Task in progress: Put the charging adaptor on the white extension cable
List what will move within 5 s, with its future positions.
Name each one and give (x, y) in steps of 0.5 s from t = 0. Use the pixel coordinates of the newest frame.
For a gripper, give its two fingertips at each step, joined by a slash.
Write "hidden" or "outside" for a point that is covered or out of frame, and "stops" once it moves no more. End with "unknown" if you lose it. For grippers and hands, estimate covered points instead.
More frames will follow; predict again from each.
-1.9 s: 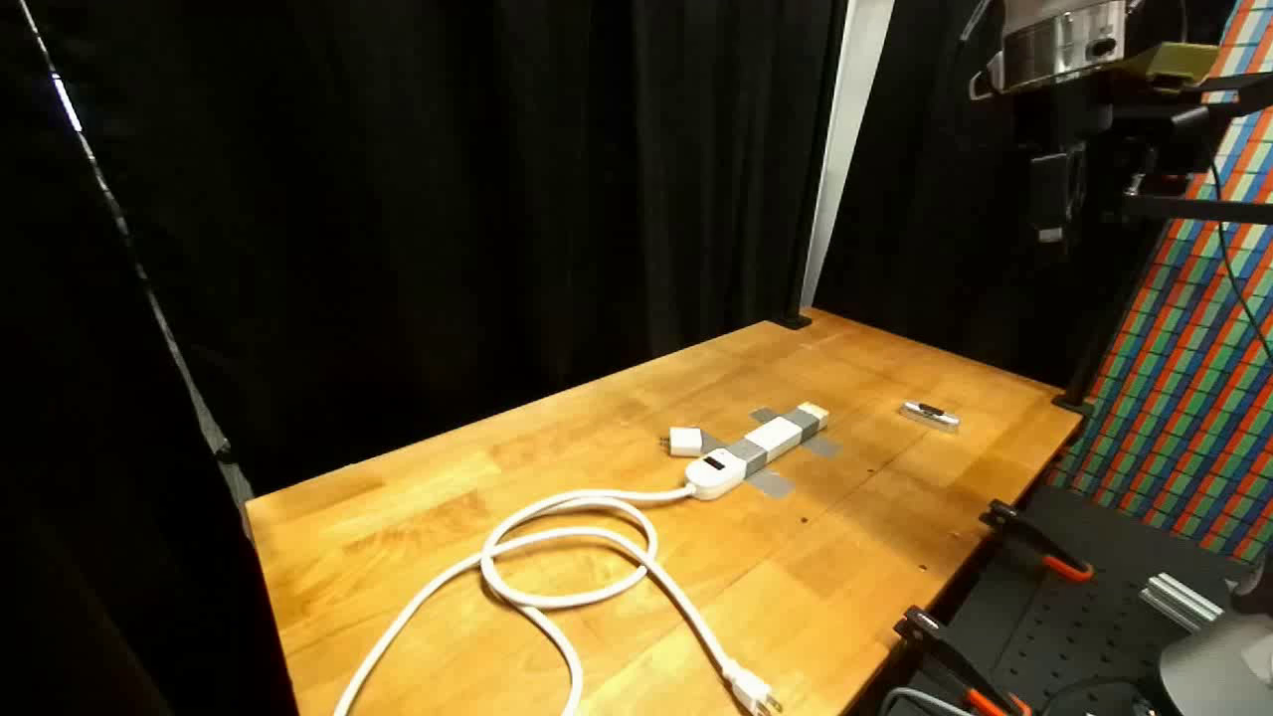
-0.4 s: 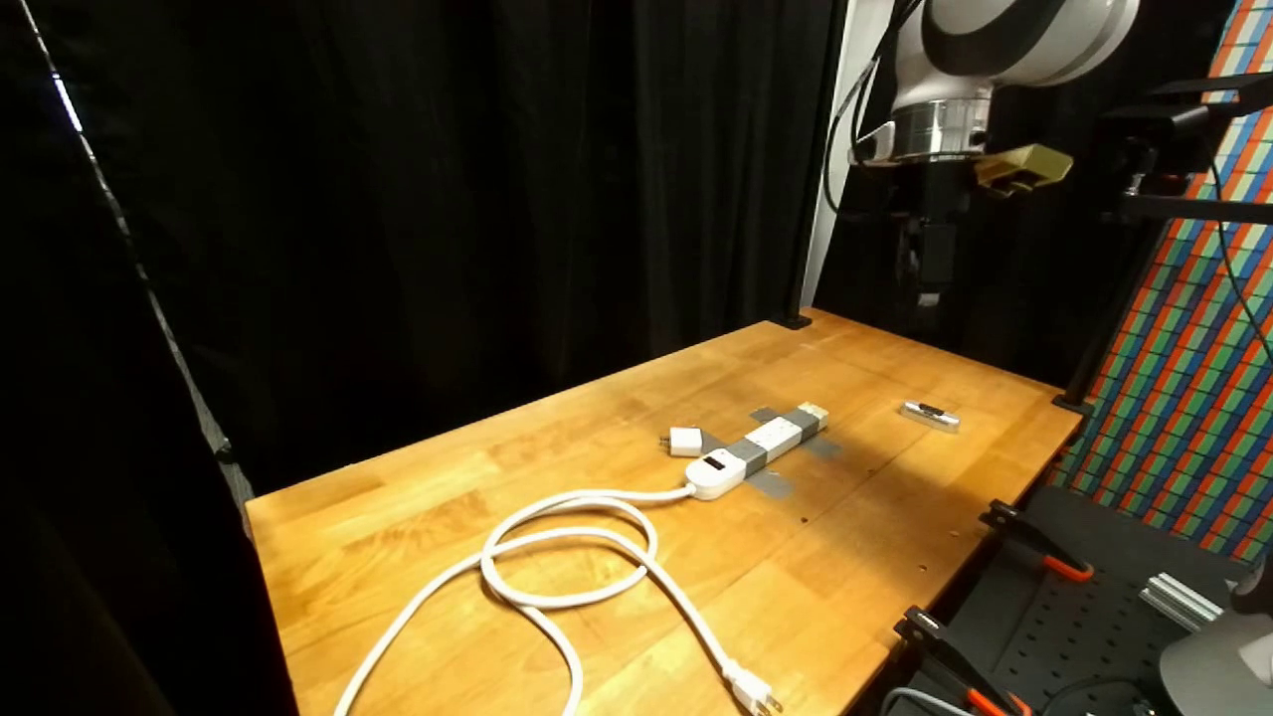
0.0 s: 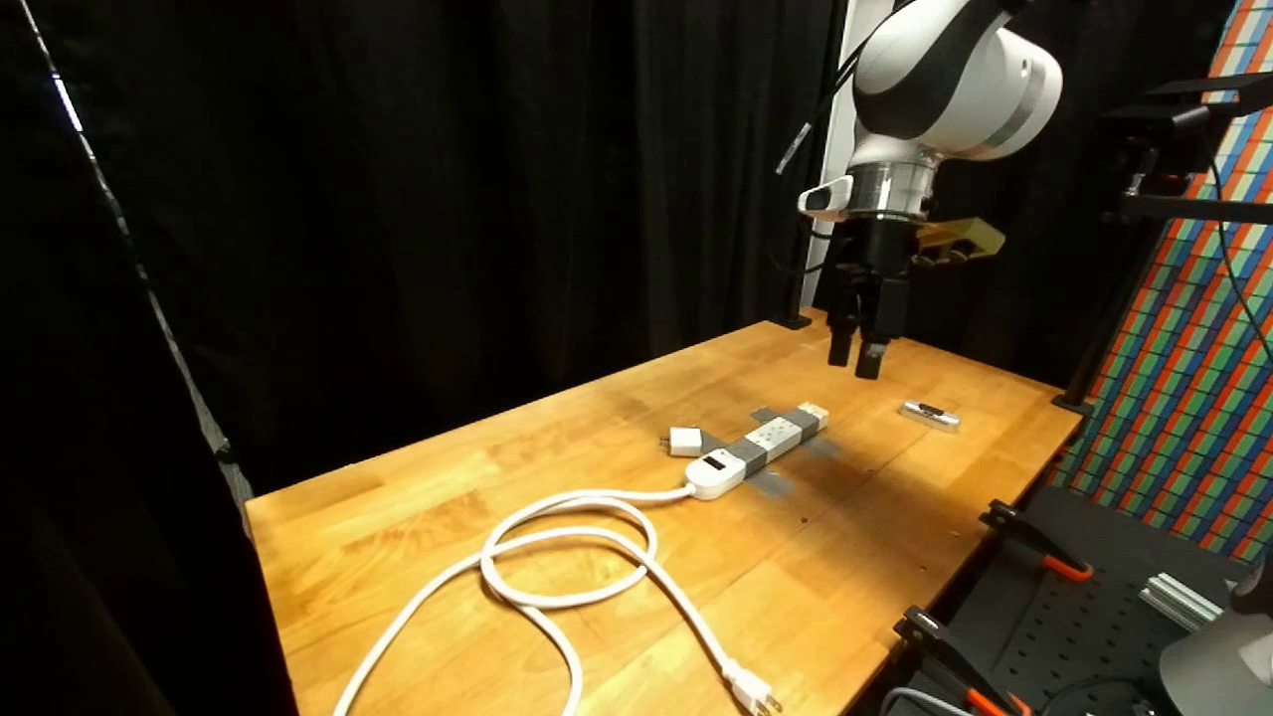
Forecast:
gripper: (840, 365)/(868, 377) (763, 386)/(787, 411) (725, 389)/(736, 425) (698, 395)/(705, 430) (701, 407)/(705, 439) (699, 424)/(704, 453) (698, 425)/(703, 453) (689, 429)/(694, 457) stops

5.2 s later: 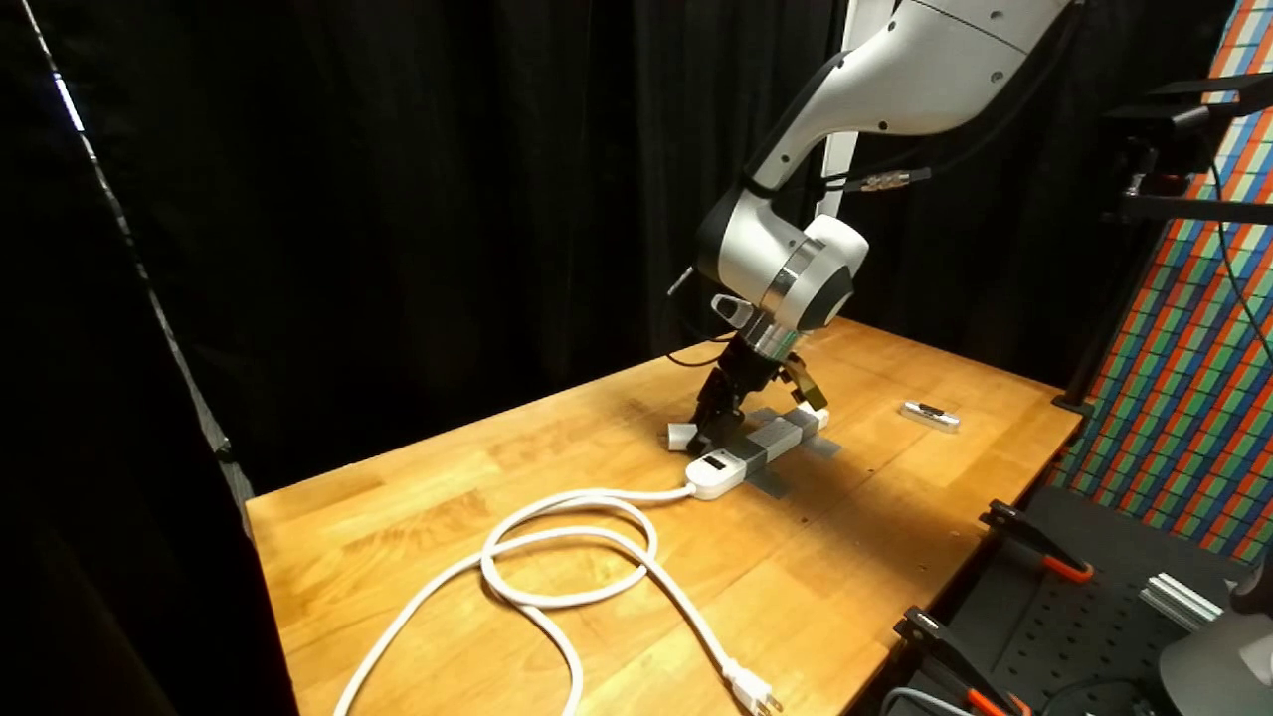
white charging adaptor: (682, 438) (692, 428) (733, 407) (784, 378) (809, 370) (818, 379) (818, 384) (797, 392) (774, 404) (766, 401) (764, 390)
gripper: (690, 436)/(693, 452) (692, 430)/(697, 447) (736, 399)/(743, 417) (795, 358)/(805, 372) (818, 355)/(834, 364) (815, 372)/(838, 376) (808, 373)/(836, 374) (784, 381)/(813, 380) (759, 393)/(788, 395) (752, 395)/(780, 400) (754, 376)/(780, 384)

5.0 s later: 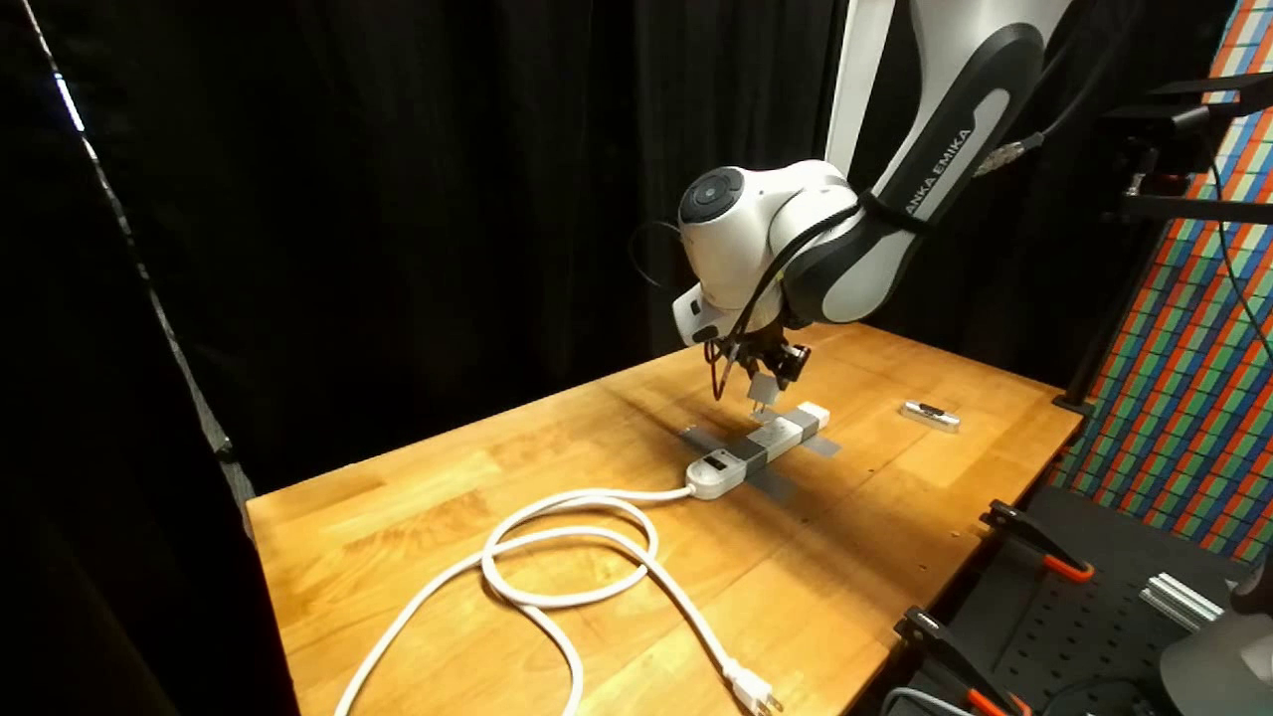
white charging adaptor: (764, 390) (784, 396) (790, 406) (787, 410) (786, 411) (787, 409) (791, 408) (789, 412) (777, 414) (774, 404) (780, 404)
gripper: (754, 376)/(780, 384) (776, 383)/(801, 394) (782, 392)/(807, 405) (778, 397)/(804, 412) (780, 398)/(804, 414) (777, 389)/(800, 407) (793, 378)/(816, 395) (785, 398)/(810, 415) (770, 396)/(794, 413) (770, 383)/(794, 401) (779, 383)/(802, 400)

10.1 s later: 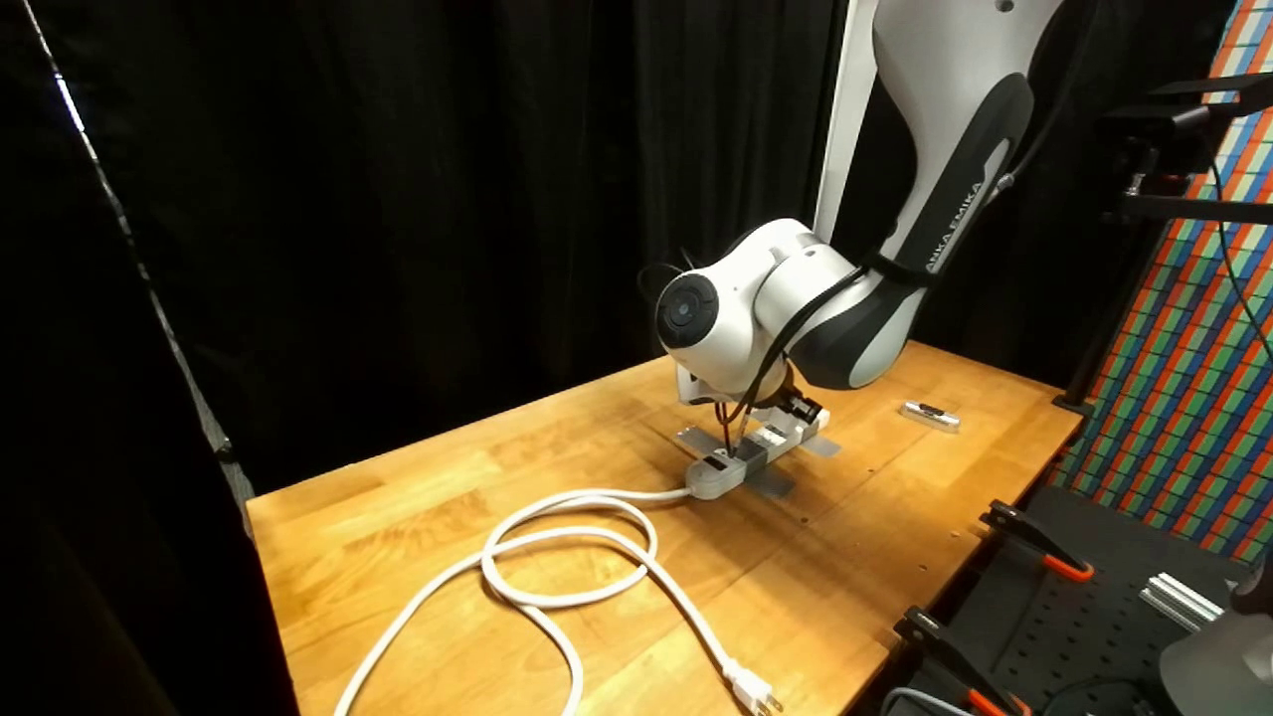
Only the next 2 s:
gripper: (776, 397)/(800, 413) (773, 401)/(798, 415) (768, 407)/(797, 422) (743, 431)/(794, 462) (741, 397)/(790, 427)

